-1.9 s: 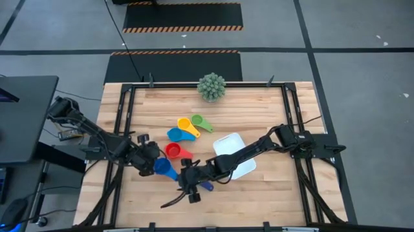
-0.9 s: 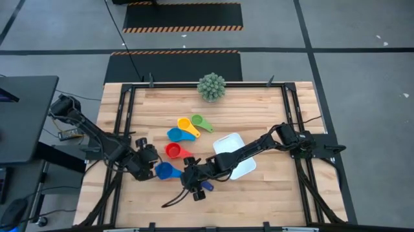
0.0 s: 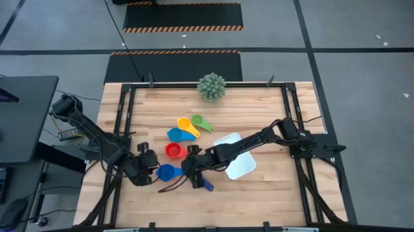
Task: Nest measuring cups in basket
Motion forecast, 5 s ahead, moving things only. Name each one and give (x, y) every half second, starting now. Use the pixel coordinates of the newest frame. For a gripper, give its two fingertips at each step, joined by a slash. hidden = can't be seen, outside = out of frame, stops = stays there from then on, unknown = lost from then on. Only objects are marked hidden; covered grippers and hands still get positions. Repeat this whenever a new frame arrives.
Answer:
red measuring cup: (177, 151) (177, 151) (177, 151) (177, 151) (177, 151) (177, 151) (176, 152) (175, 154) (173, 159) (171, 167) (170, 173)
robot's left gripper: (157, 162)/(158, 168) (163, 168)/(163, 174) (164, 162)/(165, 169) (162, 160)/(163, 169) (159, 156)/(160, 164) (159, 157)/(159, 165) (159, 157)/(159, 165) (155, 155)/(155, 163) (152, 147)/(154, 154) stops
robot's right gripper: (186, 175)/(185, 166) (192, 167)/(191, 158) (190, 170)/(189, 161) (186, 159)/(187, 150) (183, 159)/(184, 147) (183, 157)/(184, 148) (184, 156)/(184, 150) (183, 155)/(183, 148) (181, 166)/(180, 159) (179, 172)/(179, 166) (180, 177)/(179, 167)

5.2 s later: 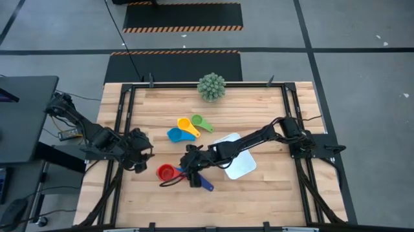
robot's left gripper: (153, 148)/(155, 155) (160, 155)/(161, 163) (159, 153)/(161, 161) (157, 152)/(158, 160) (157, 152)/(158, 160) (157, 152)/(158, 160) (157, 152)/(158, 160) (157, 153)/(158, 161) (157, 152)/(158, 160) (157, 151)/(158, 159) (156, 143)/(157, 151)
robot's right gripper: (181, 176)/(180, 165) (182, 181)/(181, 170) (174, 184)/(173, 171) (177, 180)/(178, 166) (178, 182)/(178, 167) (180, 177)/(180, 164) (181, 176)/(181, 169) (182, 178)/(181, 167) (183, 176)/(182, 162) (187, 158)/(187, 145) (183, 148)/(183, 134)

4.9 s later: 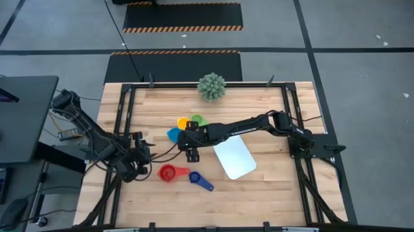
light blue measuring cup: (180, 135) (180, 135) (180, 135) (178, 137) (177, 138) (177, 138) (177, 138) (177, 138) (176, 145) (174, 156) (172, 168)
robot's right gripper: (185, 149)/(185, 136) (186, 146)/(186, 134) (185, 142)/(187, 130) (185, 145)/(186, 136) (184, 144)/(185, 135) (185, 145)/(186, 137) (185, 144)/(186, 137) (185, 143)/(186, 137) (184, 146)/(185, 140) (184, 159)/(183, 152) (180, 172)/(179, 165)

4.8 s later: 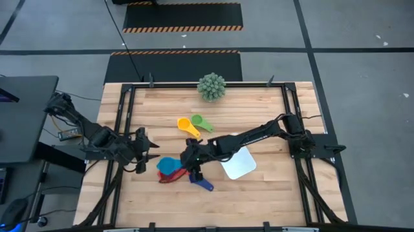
robot's right gripper: (182, 168)/(181, 161) (182, 175)/(181, 168) (183, 175)/(182, 168) (181, 176)/(180, 166) (182, 168)/(181, 157) (187, 155)/(187, 143) (190, 145)/(192, 135) (192, 136)/(195, 127) (186, 132)/(190, 123) (190, 135)/(195, 126) (191, 137)/(194, 129)

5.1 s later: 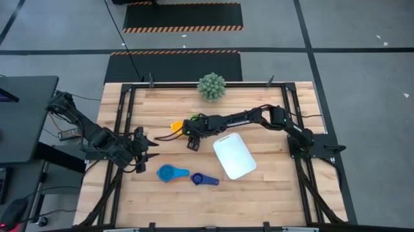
yellow measuring cup: (183, 128) (183, 128) (182, 129) (181, 130) (179, 135) (177, 145) (174, 155) (172, 167) (171, 172) stops
robot's right gripper: (191, 137)/(194, 129) (189, 138)/(191, 130) (188, 135)/(190, 128) (188, 135)/(190, 129) (187, 137)/(189, 131) (186, 142)/(187, 135) (183, 156)/(183, 149) (179, 173)/(179, 165) (180, 176)/(180, 168) stops

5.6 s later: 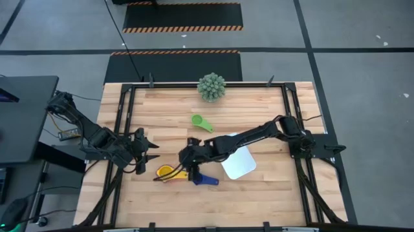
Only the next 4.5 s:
green measuring cup: (201, 122) hidden hidden (201, 122) (201, 123) (199, 123) (197, 124) (193, 128) (187, 141) (182, 151)
robot's right gripper: (182, 166)/(183, 158) (197, 136)/(199, 128) (204, 131)/(206, 123) (201, 130)/(206, 119) (201, 131)/(205, 122) (202, 130)/(204, 124) (201, 130)/(203, 124) (196, 135)/(198, 128) (193, 150)/(194, 143) (186, 158)/(187, 150)

